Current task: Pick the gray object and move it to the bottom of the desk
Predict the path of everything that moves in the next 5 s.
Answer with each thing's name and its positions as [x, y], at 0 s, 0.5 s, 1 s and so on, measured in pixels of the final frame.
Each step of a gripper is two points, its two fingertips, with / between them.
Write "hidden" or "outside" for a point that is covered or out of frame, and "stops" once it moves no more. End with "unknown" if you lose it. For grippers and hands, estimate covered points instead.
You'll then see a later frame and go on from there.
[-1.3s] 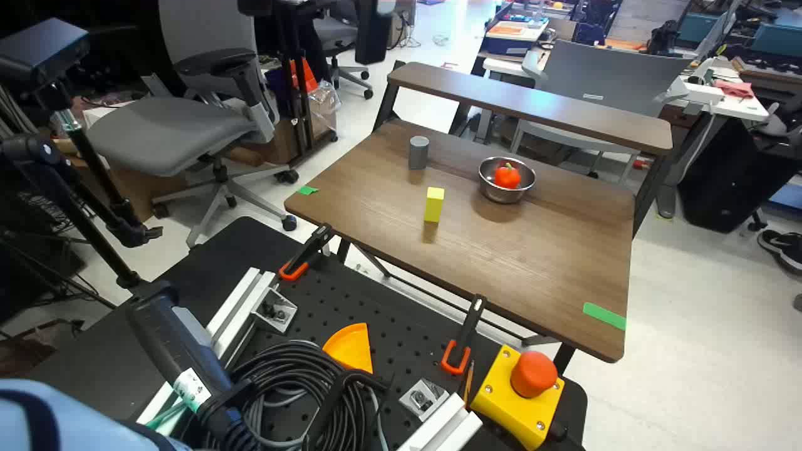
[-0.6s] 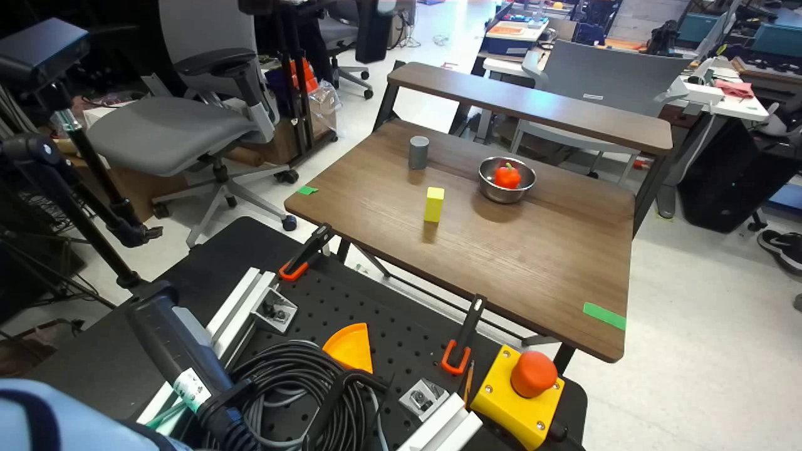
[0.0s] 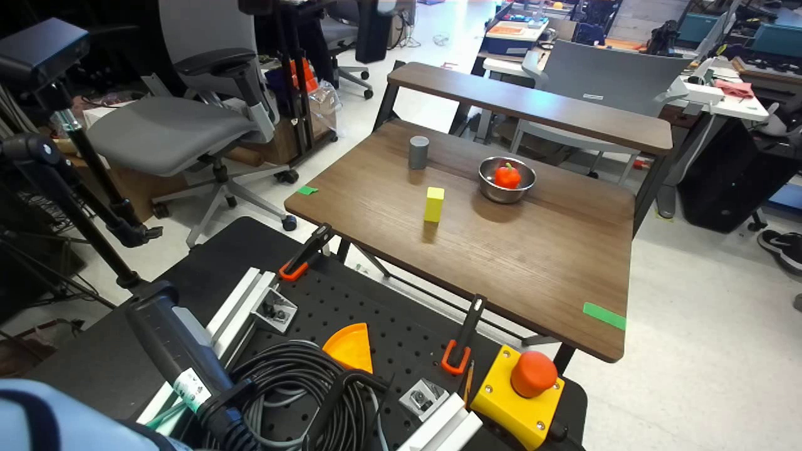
gray cylindrical cup: [419, 153] [419, 153] [419, 153] [419, 153] [419, 153] [419, 153] [419, 153] [419, 153] [419, 153] [410, 142] [392, 142]
black robot gripper: outside outside outside [380, 50]/[445, 74] [398, 77]/[442, 97] [405, 101]/[440, 117] [404, 119]/[436, 133] [402, 135]/[432, 148] [404, 144]/[426, 154] [399, 139]/[415, 146] [382, 139]/[401, 144]

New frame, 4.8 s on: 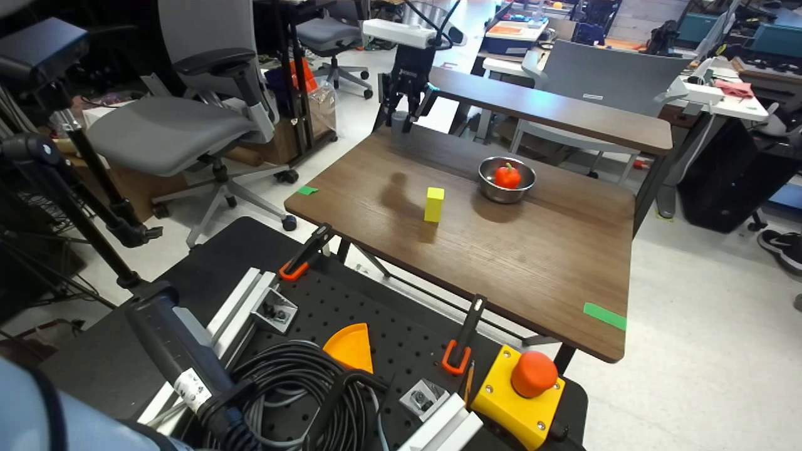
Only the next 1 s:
gray cylindrical cup: [399, 129] [383, 161] [368, 192]
black robot gripper: [388, 125]/[406, 133] [371, 159]/[394, 160] [354, 192]/[382, 187]

